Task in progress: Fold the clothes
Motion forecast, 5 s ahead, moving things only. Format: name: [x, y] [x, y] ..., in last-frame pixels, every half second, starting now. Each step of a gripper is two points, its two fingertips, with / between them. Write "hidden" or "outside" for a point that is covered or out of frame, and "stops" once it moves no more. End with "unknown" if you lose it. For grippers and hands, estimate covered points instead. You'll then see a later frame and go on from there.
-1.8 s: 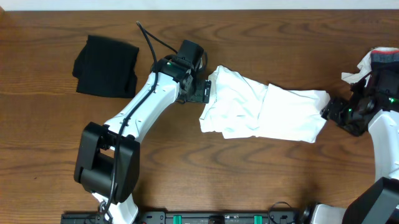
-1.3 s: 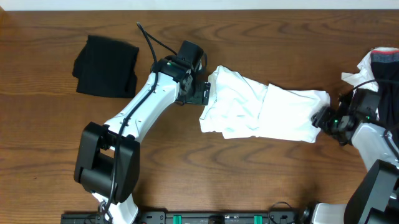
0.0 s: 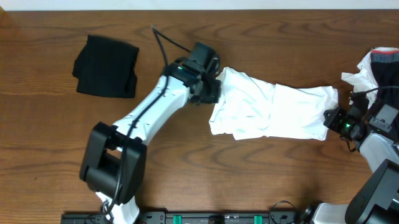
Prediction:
white garment: [270, 108] [270, 110] [262, 109] [255, 107] [255, 104] [255, 101] [246, 99] [238, 98] [233, 98] [221, 96] [208, 97]
robot's left gripper: [217, 95]/[220, 95] [233, 113]/[234, 113] [211, 109]/[212, 109] [207, 107]/[207, 107] [203, 105]/[204, 105] [191, 80]/[193, 81] [172, 78]/[175, 78] [170, 84]/[173, 84] [152, 87]/[153, 87] stops
robot's right gripper: [326, 113]/[326, 113] [324, 115]/[324, 115] [322, 117]/[322, 117] [320, 122]/[320, 122] [321, 116]/[321, 116] [309, 90]/[309, 90] [288, 80]/[288, 80] [265, 78]/[265, 78] [235, 83]/[235, 83] [217, 81]/[217, 81] [197, 90]/[197, 90]

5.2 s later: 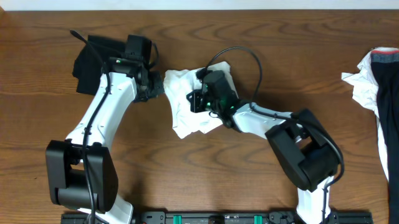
robot's left gripper: [151, 91]/[152, 91] [153, 94]/[153, 94] [184, 92]/[185, 92] [198, 108]/[199, 108] [195, 113]/[196, 113] [190, 84]/[190, 84] [176, 83]/[176, 83] [168, 81]/[168, 81] [184, 99]/[184, 99] [185, 107]/[186, 106] [161, 94]/[187, 88]
robot's right gripper: [187, 97]/[188, 97] [176, 99]/[195, 96] [213, 78]/[219, 77] [213, 81]/[213, 81] [213, 82]/[214, 82] [213, 82]/[214, 82] [213, 82]/[214, 82] [214, 84]/[214, 84] [213, 105]/[213, 105] [217, 109]/[217, 109] [217, 109]/[217, 109]

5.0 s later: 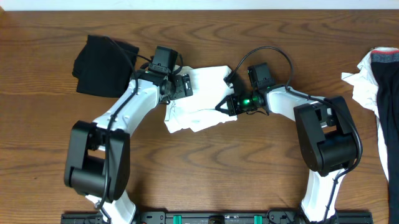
white garment: [200, 98] [200, 98] [203, 100] [203, 100] [203, 101] [203, 104] [204, 105] [198, 106] [173, 72] [104, 44] [98, 65]
robot's left gripper: [161, 94]/[187, 88] [161, 95]/[187, 90] [174, 96]/[193, 93] [183, 97]/[187, 96] [164, 103]/[186, 100] [166, 110]/[188, 104] [181, 106]/[182, 106] [176, 100]/[177, 100] [168, 61]/[169, 61] [101, 37]/[102, 37] [85, 75]/[90, 71]
robot's right gripper: [217, 109]/[217, 109] [217, 109]/[217, 109] [217, 109]/[217, 109] [217, 109]/[217, 109] [217, 109]/[217, 109] [217, 109]/[217, 109] [217, 109]/[217, 109] [238, 83]/[256, 80] [264, 71]/[293, 70] stops

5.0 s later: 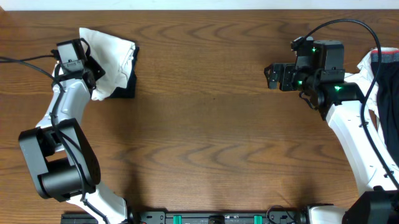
robot's left gripper: [85, 75]/[90, 71] [63, 69]/[82, 50] [101, 72]/[101, 72] [113, 79]/[113, 79] [85, 65]/[85, 64] [83, 75]/[84, 74] [86, 42]/[108, 23] [90, 43]/[111, 24] stops
robot's right gripper: [265, 70]/[294, 70] [265, 70]/[294, 70] [265, 70]/[294, 70] [265, 70]/[294, 70] [265, 70]/[294, 70] [265, 70]/[294, 70] [265, 70]/[294, 70] [265, 70]/[294, 70] [265, 70]/[294, 70] [268, 70]/[298, 69] [294, 84]/[335, 72]

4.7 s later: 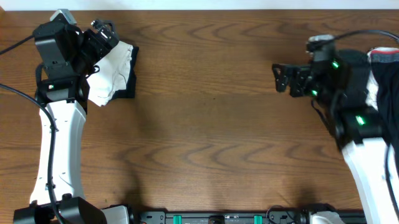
robot's left gripper: [90, 43]/[111, 24] [90, 43]/[111, 24] [90, 43]/[111, 24] [90, 43]/[111, 24] [90, 43]/[111, 24] [90, 43]/[111, 24] [90, 43]/[111, 24] [90, 43]/[111, 24] [94, 60]/[116, 41] [113, 100]/[140, 93] [126, 133]/[150, 128]
robot's right gripper: [274, 65]/[307, 62] [313, 137]/[359, 120] [310, 175]/[354, 160] [296, 130]/[336, 118] [294, 119]/[326, 116] [288, 124]/[319, 125] stops

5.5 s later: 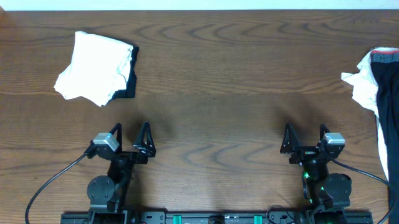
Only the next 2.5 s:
robot's left gripper: [120, 124]/[146, 123] [121, 125]/[153, 129] stops

